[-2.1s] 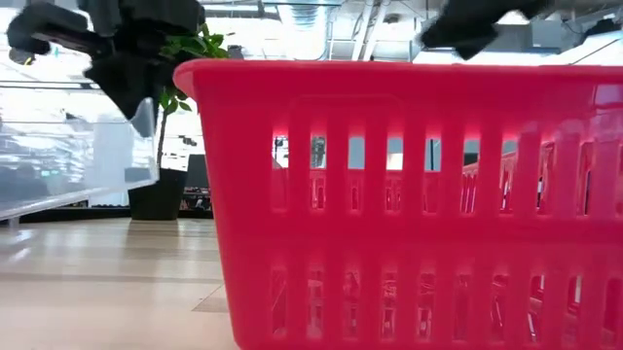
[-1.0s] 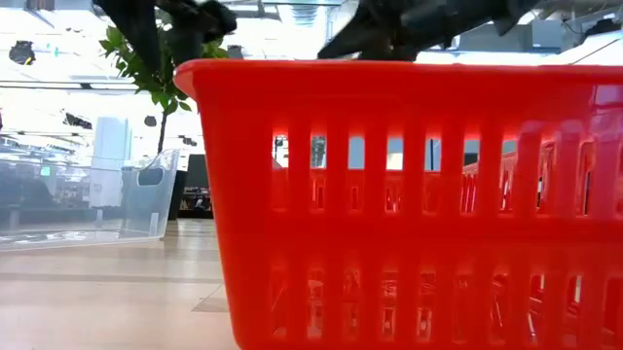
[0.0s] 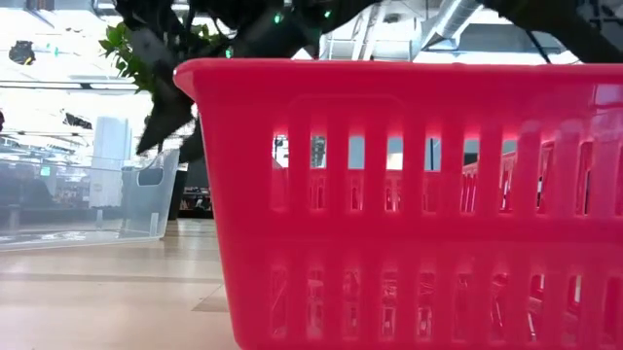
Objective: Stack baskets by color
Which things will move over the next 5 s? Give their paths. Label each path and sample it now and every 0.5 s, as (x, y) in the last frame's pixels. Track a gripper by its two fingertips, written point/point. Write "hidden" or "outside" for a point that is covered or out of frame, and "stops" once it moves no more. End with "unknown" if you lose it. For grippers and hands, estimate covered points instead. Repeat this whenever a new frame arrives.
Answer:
clear plastic bin: (74, 198) (82, 182) (101, 106) (215, 53) (329, 73) (347, 108) (306, 126) (286, 113) (295, 83) (304, 53) (338, 38)
robot's left gripper: (191, 52)/(193, 48) (193, 54)/(194, 50) (184, 55)/(188, 54) (165, 55)/(172, 53) (188, 49)/(195, 43) (253, 64)/(263, 43) (261, 90)/(276, 73) (242, 108)/(257, 96) (244, 103)/(245, 103) (252, 85)/(252, 85) (270, 51)/(270, 51)
robot's right gripper: (139, 148)/(169, 164) (152, 163)/(155, 164) (170, 102)/(170, 102) (271, 45)/(271, 45) (402, 52)/(402, 52) (406, 75)/(406, 75) (373, 75)/(373, 75) (345, 67)/(345, 67) (337, 50)/(339, 50) outside outside

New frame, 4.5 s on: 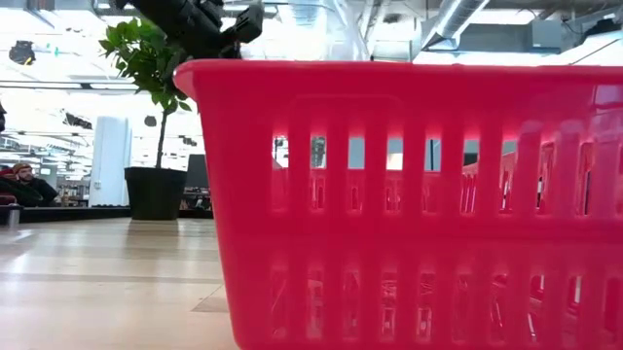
clear plastic bin: (304, 53) (338, 38) (353, 53) (353, 88) (354, 124) (357, 135) (373, 132) (409, 117) (445, 102) (471, 127) (475, 145)
robot's left gripper: (252, 85)/(252, 85) (270, 51)/(270, 51) (347, 49)/(347, 49) (360, 91)/(360, 91) (344, 103)/(344, 103) (339, 106)/(339, 106) (342, 102)/(342, 102) (327, 77)/(337, 75) (277, 5)/(291, 1) outside (259, 10)/outside
robot's right gripper: outside outside outside/(470, 7) (469, 5)/(484, 24) (391, 57)/(411, 58) (383, 90)/(399, 84) (389, 93)/(389, 93) (396, 89)/(396, 89) (446, 87)/(446, 87) (499, 98)/(499, 98) (500, 138)/(500, 138)

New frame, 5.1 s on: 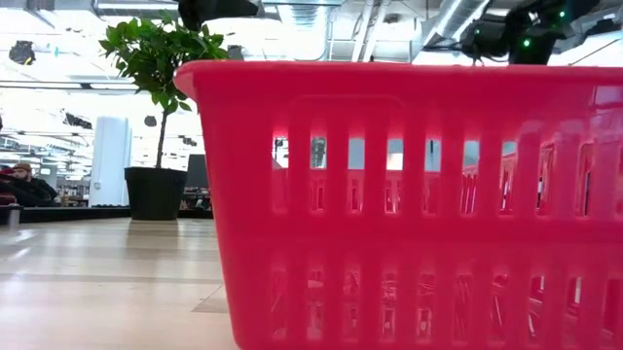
clear plastic bin: (475, 148) (476, 153) (477, 156) (480, 167) (484, 185) hidden hidden hidden hidden hidden hidden
robot's left gripper: (259, 10)/outside (259, 10)/outside (259, 10)/outside (259, 10)/outside (260, 7)/outside (260, 4)/outside (260, 5)/outside (264, 17)/outside (281, 31)/(280, 11) (287, 45)/(286, 25) (283, 40)/(276, 14)
robot's right gripper: (498, 145)/(498, 145) (499, 155)/(500, 155) (497, 156)/(503, 155) (501, 165)/(502, 165) (506, 172)/(509, 172) (499, 171)/(513, 171) (475, 132)/(495, 134) (449, 100)/(459, 113) (495, 73)/(487, 99) outside/(449, 32) outside/(383, 31)

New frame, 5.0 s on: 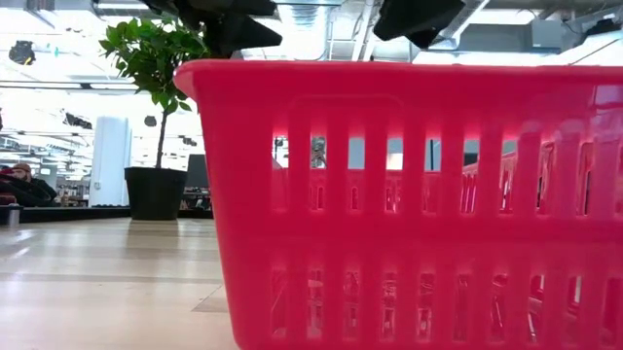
red slotted basket: (428, 204) (428, 204) (428, 204) (428, 203) (396, 193) (356, 44) (384, 22) (427, 39) (492, 20) (417, 20) (345, 66)
robot's left gripper: (283, 40)/(276, 14) (221, 19)/outside (207, 10)/outside (207, 12)/outside (206, 13)/outside (205, 12)/outside (205, 13)/outside (215, 7)/outside (238, 36)/outside (239, 45)/outside (204, 82)/(198, 62)
robot's right gripper: outside/(383, 31) outside/(380, 27) (385, 135)/(369, 146) (373, 187)/(362, 189) (364, 165)/(363, 166) outside (371, 25)/(371, 25) outside outside (398, 1)/(398, 2) (389, 60)/(389, 61)

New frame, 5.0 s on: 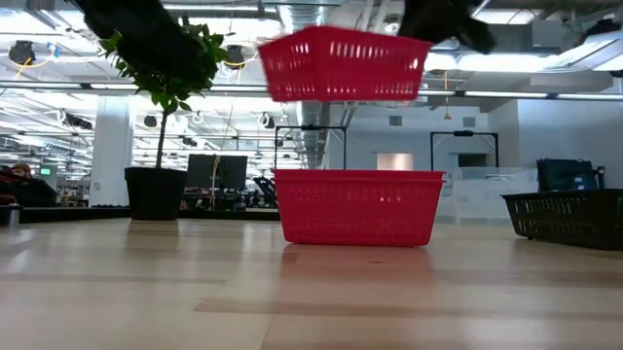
red slotted basket: (345, 66) (346, 93) (337, 127) (348, 144) (352, 158) (354, 197) stops
robot's left gripper: (204, 82)/(198, 62) (203, 83)/(185, 75) (189, 85)/(159, 72) (185, 85)/(150, 74) (185, 85)/(151, 73) (183, 85)/(149, 73) (185, 84)/(150, 71) (189, 71)/(157, 45) (202, 55)/(176, 21) (212, 57)/(194, 26) (219, 64)/(203, 36)
robot's right gripper: (389, 60)/(389, 61) (399, 85)/(400, 85) (394, 121)/(394, 121) (409, 139)/(410, 139) (405, 136)/(416, 141) (409, 128)/(435, 140) (521, 36)/(532, 62) outside outside outside outside

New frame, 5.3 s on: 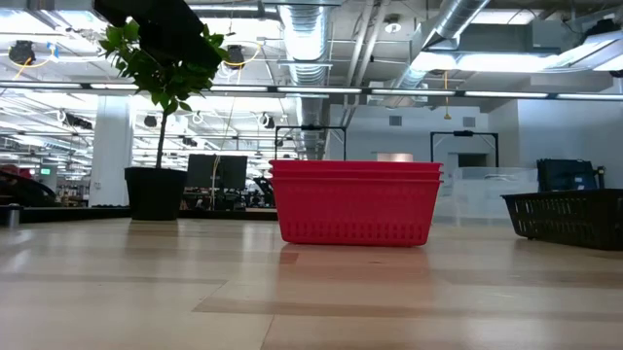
clear plastic bin: hidden hidden hidden hidden hidden (565, 27) (456, 61) (440, 102) (453, 135) (461, 134) (467, 131)
robot's left gripper: (220, 63)/(203, 36) (220, 63)/(203, 36) (223, 68)/(208, 40) (226, 70)/(211, 44) (230, 74)/(218, 49) (231, 75)/(219, 50) (237, 77)/(223, 60) (239, 101)/(232, 91) (226, 113)/(219, 105) stops
robot's right gripper: outside outside outside outside outside outside (444, 72)/(445, 72) (459, 111)/(459, 111) (474, 140)/(474, 140) (482, 138)/(482, 138) (478, 128)/(478, 128)

